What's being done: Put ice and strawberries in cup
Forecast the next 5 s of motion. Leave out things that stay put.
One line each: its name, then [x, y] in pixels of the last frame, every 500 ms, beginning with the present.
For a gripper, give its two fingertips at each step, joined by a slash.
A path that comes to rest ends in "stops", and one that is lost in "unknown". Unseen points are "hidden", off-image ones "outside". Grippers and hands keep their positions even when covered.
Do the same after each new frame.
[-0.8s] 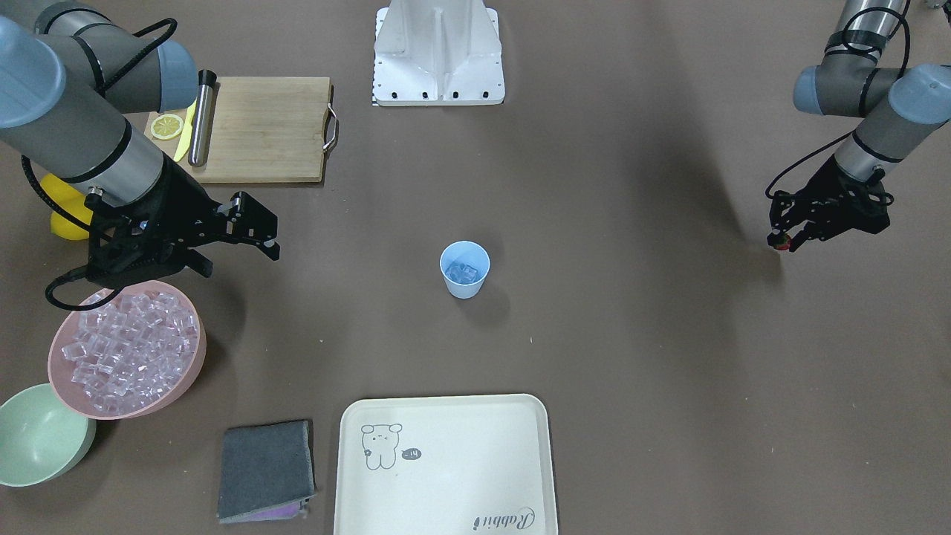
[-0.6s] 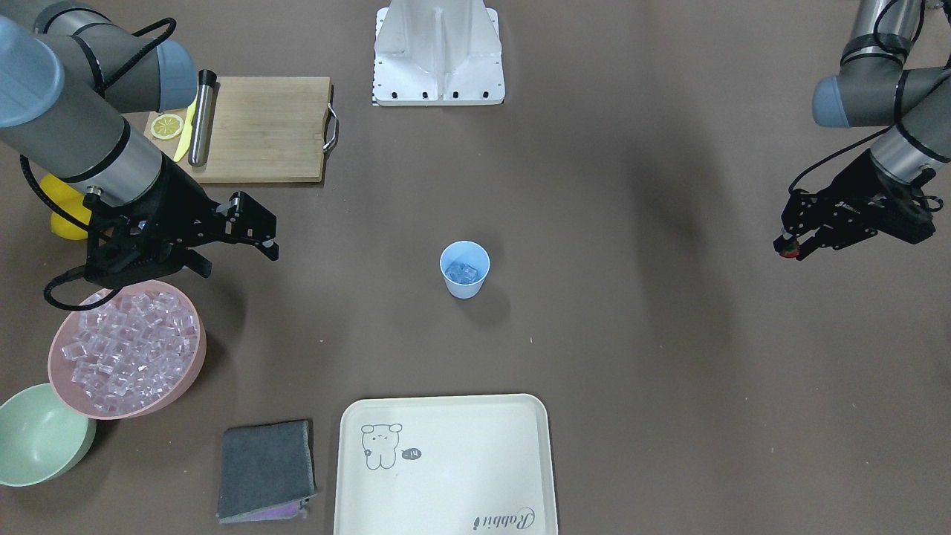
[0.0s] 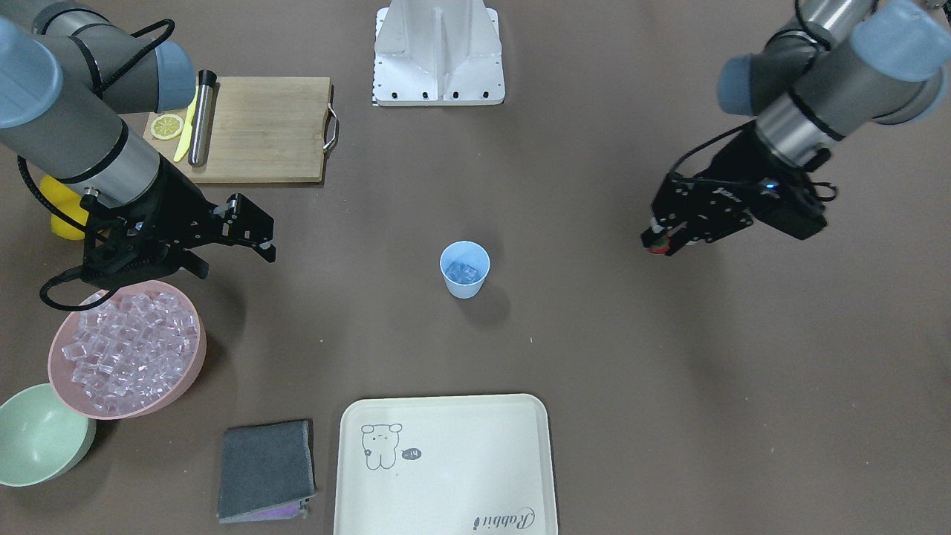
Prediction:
red strawberry: [657, 245] [527, 231] [469, 233] [462, 246] [468, 263] [471, 270] stops
robot's left gripper: [662, 251]/[643, 243] [512, 231]/[491, 226] [470, 238]/[449, 234] [471, 251]/[450, 247] [482, 259]/[450, 254] [543, 289]/[484, 275] [721, 309]/[659, 297] outside outside outside outside
robot's right gripper: [272, 258]/[210, 273] [263, 264]/[201, 278] [257, 269]/[194, 282] [256, 269]/[194, 282] [256, 269]/[193, 281] [244, 270]/[181, 283] [182, 278]/[117, 292] outside outside outside outside

